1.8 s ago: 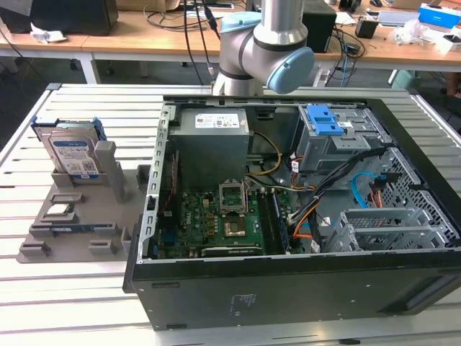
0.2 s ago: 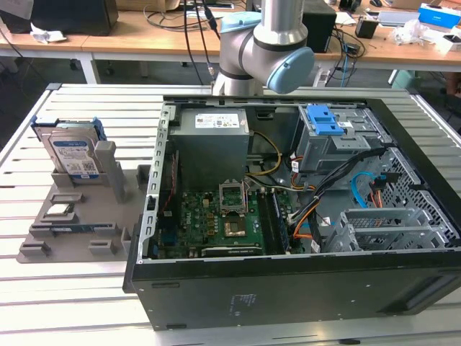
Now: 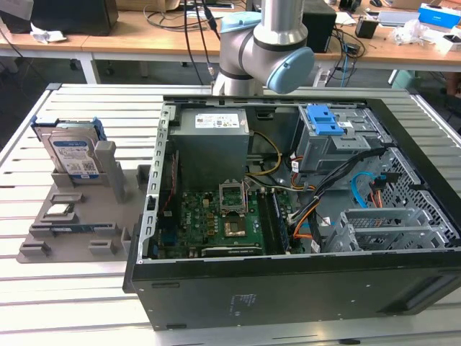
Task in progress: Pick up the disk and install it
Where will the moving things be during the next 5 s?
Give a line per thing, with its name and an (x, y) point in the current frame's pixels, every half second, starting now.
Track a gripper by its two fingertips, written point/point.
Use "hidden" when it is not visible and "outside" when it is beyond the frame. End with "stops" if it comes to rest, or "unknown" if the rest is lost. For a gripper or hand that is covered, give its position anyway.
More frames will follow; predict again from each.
gripper: outside outside outside outside outside outside outside outside (2, 107)/outside (9, 103)/outside (15, 100)/outside

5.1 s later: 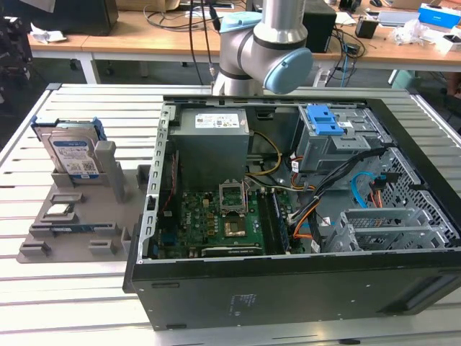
gripper: (18, 100)/(1, 117) (23, 99)/(6, 116) (28, 99)/(12, 116) (30, 101)/(14, 118) (32, 103)/(16, 120) (33, 105)/(17, 122) (34, 106)/(18, 124) (35, 108)/(20, 125) (36, 110)/(21, 127) (37, 111)/(22, 129) (39, 109)/(24, 126)

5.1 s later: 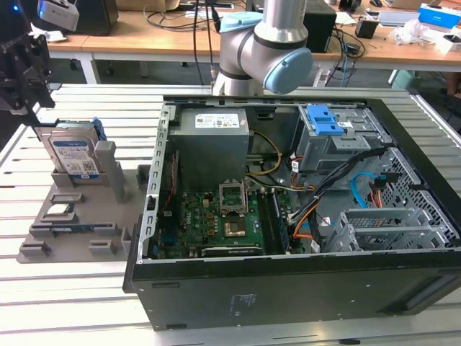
gripper: (39, 109)/(25, 125) (42, 109)/(28, 126) (44, 111)/(31, 128) (47, 108)/(34, 124) (48, 105)/(37, 120) (50, 102)/(39, 118) (51, 103)/(39, 118) (51, 103)/(40, 118) (52, 104)/(40, 120) stops

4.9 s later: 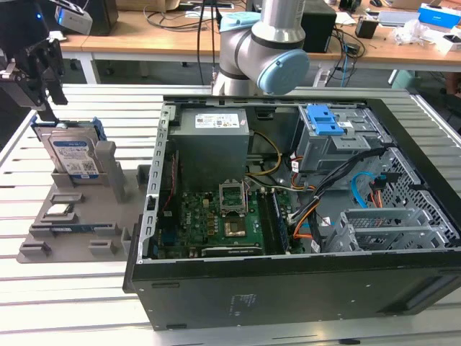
gripper: (53, 107)/(42, 122) (53, 108)/(42, 123) (54, 109)/(43, 124) (52, 111)/(41, 126) (50, 113)/(39, 128) (52, 117)/(41, 132) (53, 120)/(43, 135) (54, 121)/(44, 137) stops

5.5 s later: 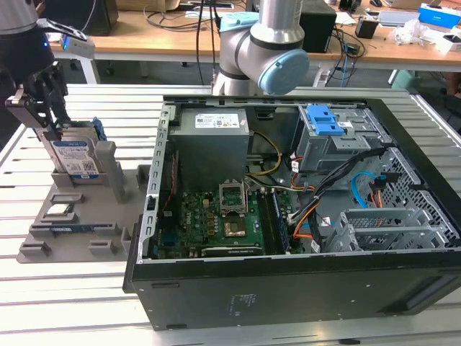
gripper: (57, 126)/(47, 142) (58, 129)/(49, 145) (59, 132)/(50, 147) (60, 134)/(52, 150) (61, 137)/(53, 152) (61, 137)/(53, 152) (60, 140)/(55, 150) stops

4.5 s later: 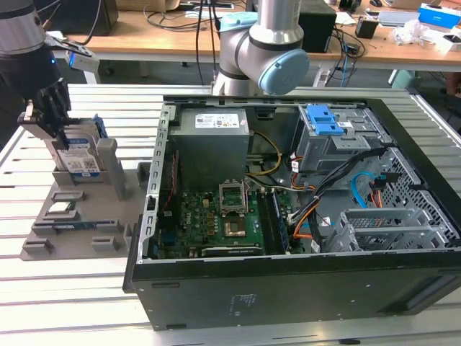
hard disk in blue caddy: (76, 148) (75, 146) (74, 144) (72, 141) (71, 137) (69, 132) (67, 128) (66, 125) (65, 121) (63, 112) (60, 102)
gripper: (60, 140)/(55, 150) (59, 138)/(54, 147) (57, 135)/(52, 144) (56, 132)/(51, 141) (54, 128)/(49, 138) (52, 123)/(46, 132) (50, 119)/(44, 128) (48, 114)/(42, 124) (46, 110)/(40, 119) (39, 94)/(33, 103) (34, 80)/(27, 89)

